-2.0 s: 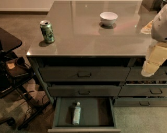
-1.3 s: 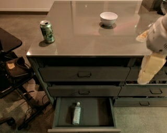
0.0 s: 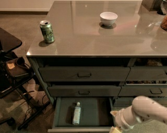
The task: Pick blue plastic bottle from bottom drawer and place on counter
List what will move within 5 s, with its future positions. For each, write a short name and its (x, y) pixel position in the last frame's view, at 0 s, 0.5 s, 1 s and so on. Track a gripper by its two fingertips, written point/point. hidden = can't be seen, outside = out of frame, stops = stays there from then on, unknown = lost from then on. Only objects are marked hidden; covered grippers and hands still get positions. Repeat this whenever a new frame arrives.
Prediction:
robot gripper: (108, 132)/(111, 112) (106, 132)/(110, 113) (101, 131)/(106, 111) (93, 128)/(101, 108) (90, 126)/(100, 106) (87, 125)/(98, 106) (82, 124)/(93, 108) (82, 123)/(92, 109) (80, 122)/(91, 109) (73, 120)/(86, 109) (70, 119)/(85, 110)

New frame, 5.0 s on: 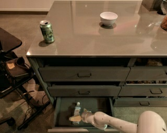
clear plastic bottle with blue label: (77, 114) (77, 114) (77, 114) (75, 114) (72, 115) (72, 115) (72, 115) (72, 115) (72, 115) (70, 114) (69, 113)
robot gripper: (70, 119)/(85, 110) (67, 121)/(81, 112) (66, 121)/(81, 111) (65, 122)/(80, 112) (64, 124)/(78, 115) (65, 121)/(79, 113) (64, 119)/(79, 111) (62, 119)/(78, 111) (60, 118)/(77, 110) (62, 117)/(75, 110) (64, 115)/(73, 111)

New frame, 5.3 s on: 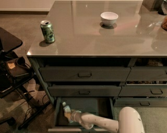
clear plastic bottle with blue label: (68, 113) (74, 103) (76, 100) (83, 102) (94, 103) (94, 104) (102, 105) (104, 110) (106, 111) (104, 117) (104, 122)
dark grey drawer: (84, 116) (84, 114) stops
robot gripper: (65, 114)/(72, 111) (71, 103)/(78, 101) (73, 99)/(80, 98) (80, 101)/(86, 99) (91, 103)/(97, 100) (91, 105)/(98, 101) (98, 105)/(105, 101) (101, 110)/(108, 105) (103, 112)/(109, 106) (101, 118)/(107, 111) (100, 125)/(106, 116)

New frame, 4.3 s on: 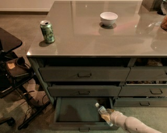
clear plastic bottle with blue label: (105, 115) (104, 120) (104, 120) (104, 118) (103, 120) (102, 121) (99, 115) (98, 109) (94, 93) (101, 69) (100, 58)
robot gripper: (102, 116)/(108, 110) (100, 123)/(107, 114) (99, 124)/(106, 114) (99, 121)/(106, 111) (98, 124)/(105, 112) (95, 127)/(103, 112) (92, 122)/(99, 105) (91, 116)/(98, 99) (88, 99)/(96, 82) (94, 75)/(102, 60) (92, 64)/(100, 49)

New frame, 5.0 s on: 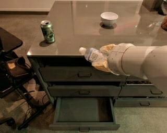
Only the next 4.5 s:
clear plastic bottle with blue label: (100, 58) (93, 48) (85, 37) (81, 30) (81, 29) (86, 28) (86, 30) stops
robot gripper: (92, 64)/(100, 49) (85, 53)/(92, 38) (78, 42)/(84, 27) (73, 34)/(79, 20) (73, 32)/(79, 19) (78, 30)/(85, 20) (79, 31)/(85, 23) (78, 32)/(84, 23) (78, 32)/(85, 22) (78, 31)/(86, 22)

